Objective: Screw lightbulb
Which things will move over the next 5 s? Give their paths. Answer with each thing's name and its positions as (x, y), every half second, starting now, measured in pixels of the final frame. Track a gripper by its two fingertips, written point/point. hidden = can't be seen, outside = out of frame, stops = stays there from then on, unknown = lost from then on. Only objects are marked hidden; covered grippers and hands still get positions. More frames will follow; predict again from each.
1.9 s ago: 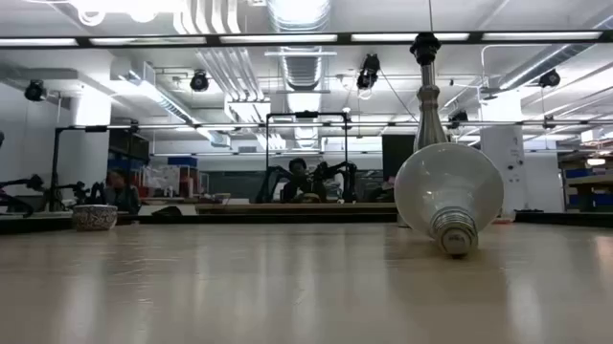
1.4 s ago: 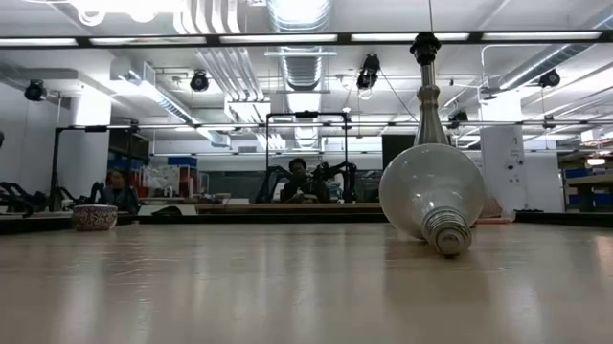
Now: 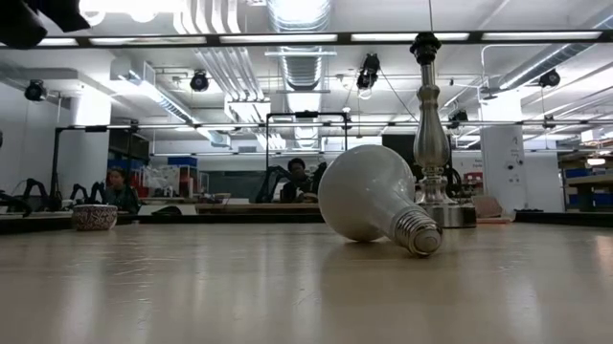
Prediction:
white light bulb: (376, 198) (384, 198) (409, 198) (435, 197) (439, 197) (418, 197) (397, 197) (385, 198) (394, 198) (414, 197) (429, 197)
robot's left gripper: outside outside outside outside outside outside outside outside outside outside (343, 21)/(345, 2)
robot's right gripper: outside outside (467, 26)/(465, 33) (488, 68)/(488, 74) (481, 78)/(484, 87) (482, 86)/(484, 91) (483, 84)/(485, 91) (483, 85)/(484, 91) (480, 90)/(481, 94) (480, 89)/(482, 96) (501, 66)/(502, 71)

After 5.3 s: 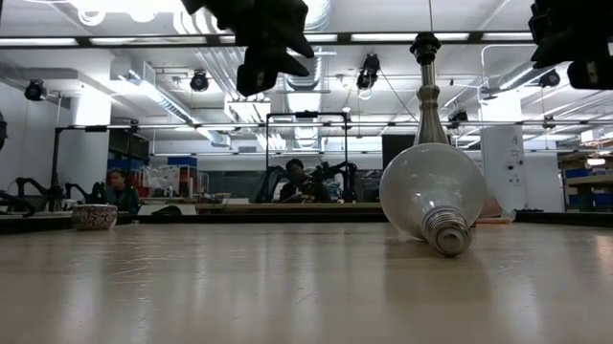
white light bulb: (432, 197) (416, 197) (397, 198) (390, 198) (401, 198) (409, 198) (410, 198) (413, 197) (424, 153) hidden hidden
robot's left gripper: (309, 63)/(314, 47) (337, 82)/(348, 63) (396, 95)/(412, 77) (387, 133)/(413, 123) (410, 139)/(440, 127) (423, 179)/(485, 149) (421, 238)/(475, 213) (422, 251)/(455, 237) (438, 178)/(468, 163) (463, 90)/(492, 70) outside
robot's right gripper: (535, 63)/(536, 68) (551, 62)/(551, 66) (567, 54)/(564, 62) (564, 58)/(562, 62) (565, 56)/(562, 64) (565, 56)/(563, 63) (565, 56)/(563, 63) (564, 57)/(562, 63) (564, 58)/(561, 63) (572, 48)/(568, 55) (581, 27)/(579, 31)

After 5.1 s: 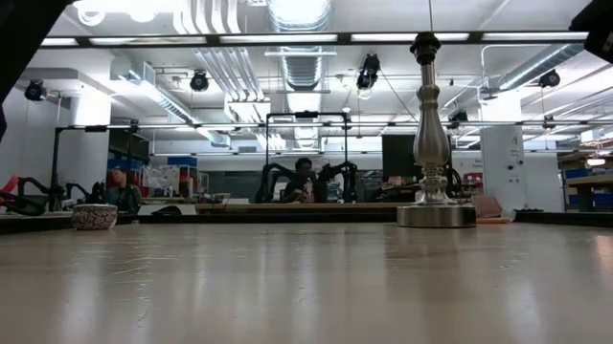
silver lamp base with socket: (433, 136) (433, 136) (433, 136) (433, 136) (433, 136) (433, 136) (430, 134) (423, 133) (417, 133) stops
robot's right gripper: (577, 25)/(576, 29) (545, 22)/(544, 25) (496, 80)/(497, 82) (463, 84)/(465, 86) (442, 107)/(443, 108) (432, 119)/(433, 121) (429, 122)/(430, 124) (416, 138)/(417, 140) (412, 134)/(413, 136) (426, 124)/(427, 126) (429, 123)/(430, 125)

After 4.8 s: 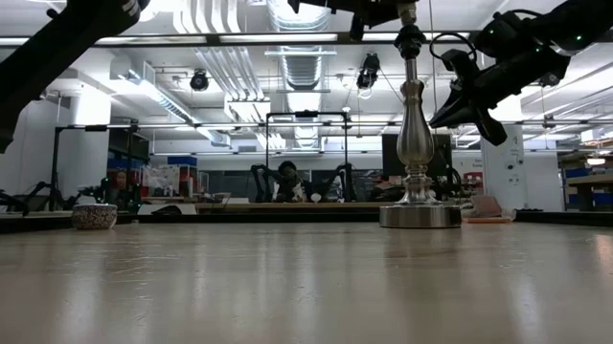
robot's left gripper: outside (407, 7)/outside (408, 14)/(415, 3) (409, 14)/(416, 4) (409, 15)/(415, 4) (408, 15)/(415, 5) (408, 15)/(415, 5) (408, 16)/(415, 6) (410, 14)/(417, 3) (406, 9)/outside outside
robot's right gripper: (429, 123)/(430, 125) (429, 124)/(430, 125) (427, 87)/(427, 89) (427, 23)/(428, 26) outside/(422, 14) outside/(410, 14) outside/(394, 15) outside/(393, 14) (398, 0)/(396, 14) (407, 0)/(406, 14) (407, 5)/(407, 18)

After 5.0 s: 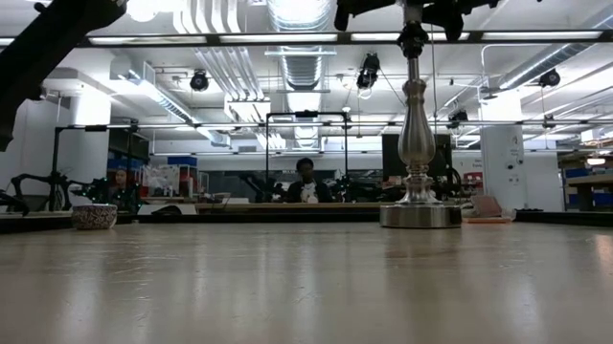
robot's right gripper: (407, 5)/(407, 18) (403, 10)/(404, 22) (402, 10)/(402, 22) (403, 13)/(402, 25) (401, 15)/(402, 27) (398, 15)/(398, 26) (401, 16)/(401, 32) (404, 10)/(404, 26) (405, 7)/(405, 17) (405, 6)/(406, 17) (407, 11)/(409, 22)

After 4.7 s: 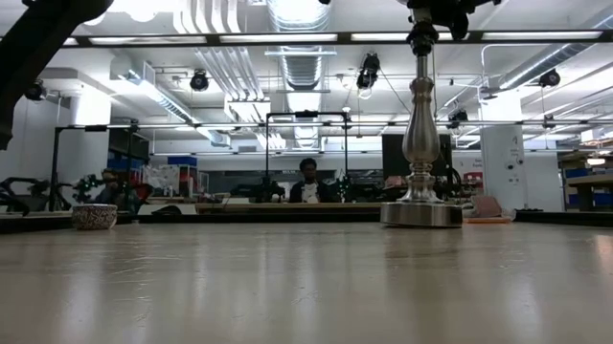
white light bulb: (420, 2) (418, 2) (417, 2) (415, 2) (406, 2) (400, 3) (397, 3) (397, 3) hidden hidden (394, 2)
robot's left gripper: outside outside outside (389, 8)/outside (389, 4)/outside (386, 9)/outside (397, 0)/outside (398, 1)/outside outside outside outside
robot's right gripper: (408, 9)/(409, 20) (405, 15)/(407, 26) (403, 21)/(407, 31) (403, 21)/(407, 32) (403, 25)/(408, 38) (406, 20)/(410, 28) (407, 24)/(408, 27) (407, 24)/(408, 25) (424, 6)/(425, 7) outside outside

